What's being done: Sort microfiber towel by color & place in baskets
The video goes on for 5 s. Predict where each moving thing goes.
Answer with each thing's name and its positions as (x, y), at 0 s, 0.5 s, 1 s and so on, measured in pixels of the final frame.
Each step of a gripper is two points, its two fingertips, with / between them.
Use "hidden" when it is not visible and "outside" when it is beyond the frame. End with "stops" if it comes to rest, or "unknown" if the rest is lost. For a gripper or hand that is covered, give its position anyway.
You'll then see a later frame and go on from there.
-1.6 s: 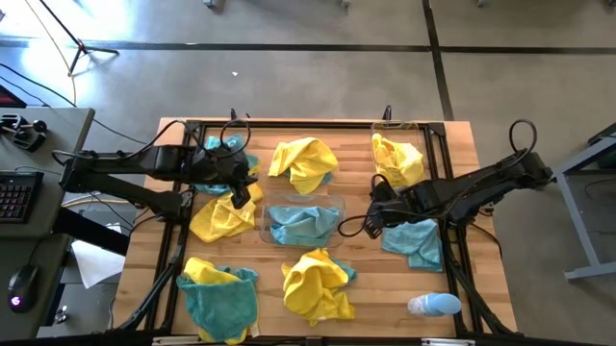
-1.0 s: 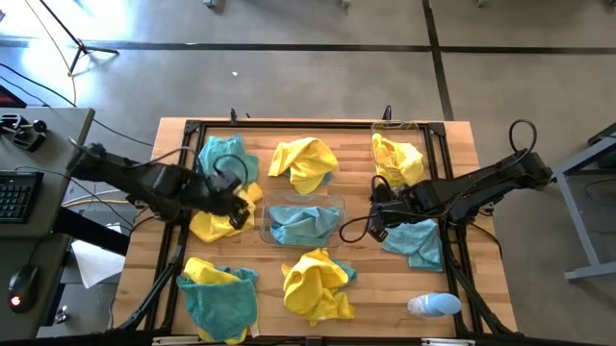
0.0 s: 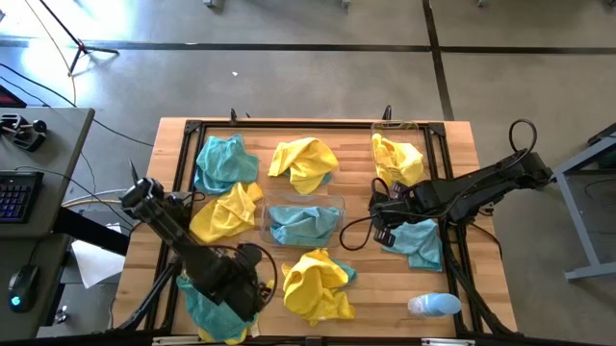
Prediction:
teal microfiber towel: (220, 303) (220, 303) (220, 303) (233, 285) (245, 267) (277, 234) (308, 208) (304, 229) stops
robot's left gripper: (249, 274)/(249, 274) (231, 284)/(238, 290) (222, 286)/(228, 293) (213, 292)/(214, 292) (226, 272)/(226, 272) (272, 216)/(272, 216) (302, 191)/(302, 191) (306, 208)/(306, 208) (306, 221)/(306, 221) (307, 225)/(312, 227) (304, 220)/(312, 222)

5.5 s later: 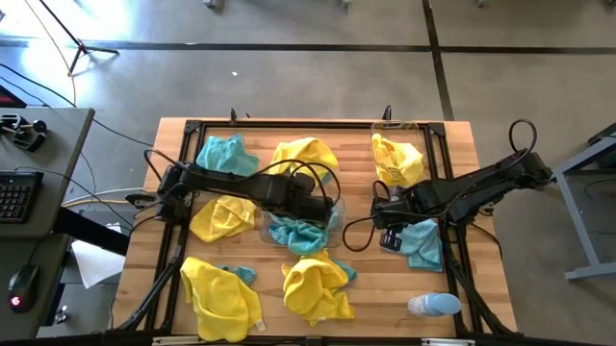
yellow microfiber towel: (314, 284) (314, 284) (314, 284) (314, 284) (314, 284) (313, 284) (315, 279) (322, 258) (357, 185) (402, 150) (406, 133)
robot's left gripper: (301, 205)/(309, 209) (311, 218)/(314, 226) (293, 214)/(293, 223) (255, 207)/(256, 215) (249, 216)/(249, 224) (248, 217)/(249, 226) (248, 217)/(249, 226) (250, 217)/(251, 225) (259, 209)/(261, 217) (271, 187)/(274, 195) (272, 180)/(276, 186)
robot's right gripper: (383, 224)/(383, 224) (387, 231)/(387, 231) (377, 249)/(377, 249) (338, 274)/(338, 274) (328, 281)/(331, 275) (317, 273)/(324, 261) (316, 269)/(317, 268) (335, 224)/(335, 224) (387, 150)/(387, 150) (429, 117)/(429, 117) (433, 111)/(433, 111)

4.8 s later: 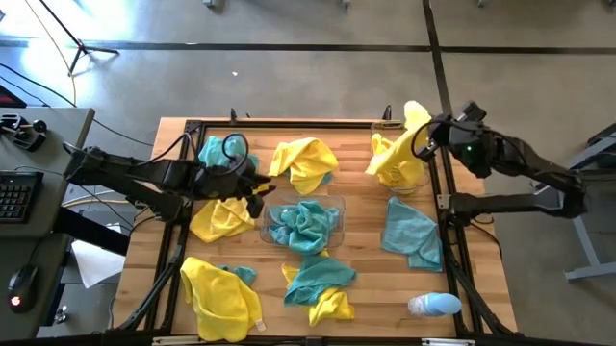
yellow microfiber towel: (402, 140) (412, 121) (402, 140) (397, 154) (397, 158) (396, 161) stops
robot's left gripper: (272, 180)/(276, 186) (272, 180)/(276, 186) (273, 182)/(277, 187) (276, 187)/(280, 192) (276, 187)/(281, 193) (276, 187)/(281, 192) (276, 187)/(281, 192) (269, 180)/(274, 185) (245, 160)/(251, 165) (225, 154)/(231, 157) (227, 159)/(232, 163)
robot's right gripper: (427, 115)/(427, 115) (441, 97)/(441, 97) (413, 141)/(413, 141) (397, 143)/(397, 143) (391, 155)/(391, 155) (388, 161)/(388, 161) (388, 162)/(390, 156) (392, 147)/(397, 141) (393, 150)/(393, 150) (377, 172)/(377, 172) (368, 181)/(368, 181)

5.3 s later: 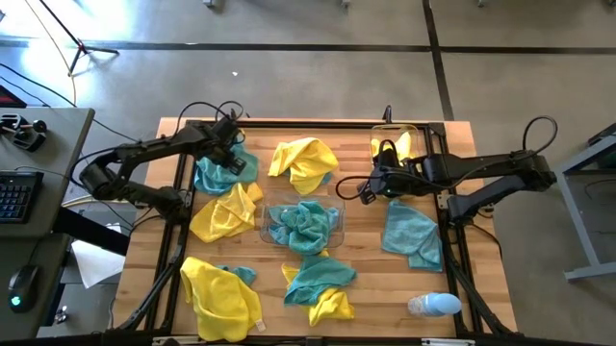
teal microfiber towel: (226, 162) (226, 156) (241, 138) (285, 166) (306, 191) (311, 209) (307, 216) (302, 223) stops
robot's left gripper: (229, 161)/(230, 162) (224, 145)/(224, 145) (230, 128)/(230, 128) (272, 158)/(272, 158) (312, 191)/(312, 191) (294, 214)/(294, 214) (299, 222)/(299, 222) (285, 223)/(285, 223) (290, 217)/(290, 217) stops
robot's right gripper: (369, 178)/(369, 178) (363, 194)/(363, 194) (357, 203)/(357, 203) (377, 201)/(377, 201) (382, 211)/(382, 211) stops

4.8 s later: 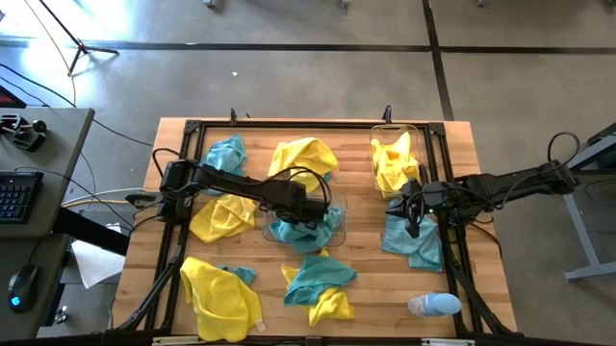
robot's left gripper: (293, 214)/(293, 214) (289, 213)/(296, 215) (296, 203)/(304, 206) (305, 226)/(313, 229) (296, 231)/(301, 233) (298, 227)/(303, 229) (288, 199)/(293, 201) (268, 184)/(271, 186) (244, 180)/(245, 182) (237, 176)/(238, 178) (237, 175)/(238, 177)
robot's right gripper: (386, 212)/(386, 212) (386, 212)/(386, 212) (385, 212)/(385, 212) (384, 208)/(384, 208) (384, 208)/(384, 208) (384, 208)/(384, 208) (380, 205)/(380, 205) (348, 186)/(348, 186) (316, 149)/(319, 146) (306, 149)/(310, 137) (311, 150)/(312, 147)

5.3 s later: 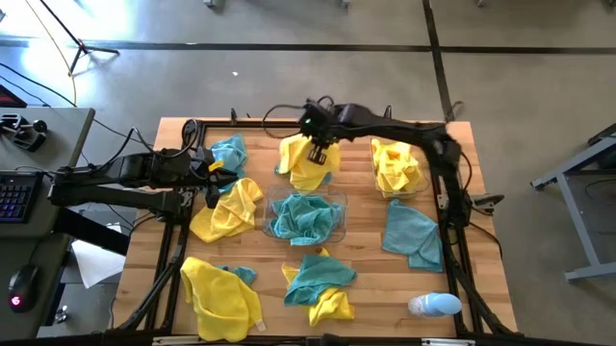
yellow microfiber towel: (308, 161) (348, 138) (404, 126) (397, 144) (394, 156) (394, 159) stops
robot's left gripper: (237, 175)/(238, 177) (238, 175)/(238, 177) (243, 174)/(244, 176) (250, 174)/(250, 176) (254, 175)/(255, 177) stops
robot's right gripper: (315, 139)/(316, 139) (361, 109)/(361, 109) (423, 95)/(423, 95) (409, 117)/(409, 117) (423, 135)/(423, 135) (394, 160)/(394, 160) (390, 171)/(390, 171) (387, 170)/(387, 169) (392, 162)/(395, 156) (396, 159)/(400, 154) (391, 154)/(391, 154)

